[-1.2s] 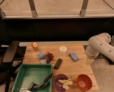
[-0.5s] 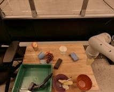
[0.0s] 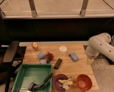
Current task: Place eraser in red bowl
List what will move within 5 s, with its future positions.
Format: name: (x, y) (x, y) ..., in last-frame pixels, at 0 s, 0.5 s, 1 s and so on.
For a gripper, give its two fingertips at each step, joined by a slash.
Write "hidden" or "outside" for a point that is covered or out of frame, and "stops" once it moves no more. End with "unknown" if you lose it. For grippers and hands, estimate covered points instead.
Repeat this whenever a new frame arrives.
robot's right gripper: (88, 65)/(85, 55) (88, 65)/(85, 55) (87, 65)/(83, 54) (75, 62)/(70, 53) (68, 61)/(62, 52) (68, 62)/(62, 53) (63, 65)/(57, 57) (61, 66)/(55, 59) (60, 67)/(53, 61) (59, 69)/(53, 63) (58, 69)/(54, 65)

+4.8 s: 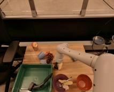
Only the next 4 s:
black rectangular eraser: (58, 64) (59, 62) (66, 59) (74, 65) (82, 71) (86, 77) (87, 81) stops
robot's right gripper: (59, 70)/(53, 64) (57, 66)/(56, 65) (63, 62)/(62, 61) (73, 65)/(72, 64) (78, 72)/(77, 71) (82, 80)/(81, 76) (83, 84)/(81, 79) (84, 87)/(80, 76) (84, 89)/(80, 74)

